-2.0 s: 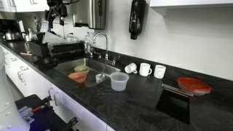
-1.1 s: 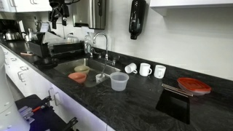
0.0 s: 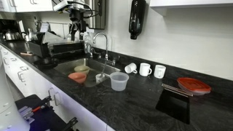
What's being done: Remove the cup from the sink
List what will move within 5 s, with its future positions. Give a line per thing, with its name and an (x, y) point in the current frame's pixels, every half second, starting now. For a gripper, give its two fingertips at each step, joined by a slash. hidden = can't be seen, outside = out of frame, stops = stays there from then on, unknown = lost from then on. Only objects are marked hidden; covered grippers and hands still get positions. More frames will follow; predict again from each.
gripper: (82, 40)/(74, 41) (82, 40)/(74, 41) (90, 54)/(82, 52) (91, 60)/(83, 57) (91, 60)/(83, 57) (96, 63)/(89, 60) (101, 69)/(93, 67) (103, 70)/(94, 68) (103, 72)/(95, 70) (102, 80)/(94, 78) (102, 82)/(94, 80)

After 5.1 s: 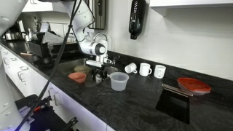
white mug: (100, 79) (100, 79) (101, 79) (101, 78) (102, 73) (105, 70) (110, 70) (114, 69) (111, 69) (107, 69) (109, 74)
gripper: (102, 83)/(94, 80) (101, 83)/(95, 81) (99, 83)/(98, 82) (99, 82)/(98, 82) (100, 76)/(99, 75) (100, 71)/(99, 71) (104, 67)/(103, 67) (107, 72)/(106, 72) (103, 72)/(102, 72) (99, 72)/(99, 71) (99, 76)/(99, 75)

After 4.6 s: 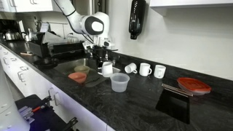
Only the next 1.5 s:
white mug: (107, 70) (109, 75) (110, 77) (111, 78)
gripper: (99, 72)/(98, 71) (100, 76)/(100, 76) (103, 78)/(103, 76) (104, 78)/(103, 73)

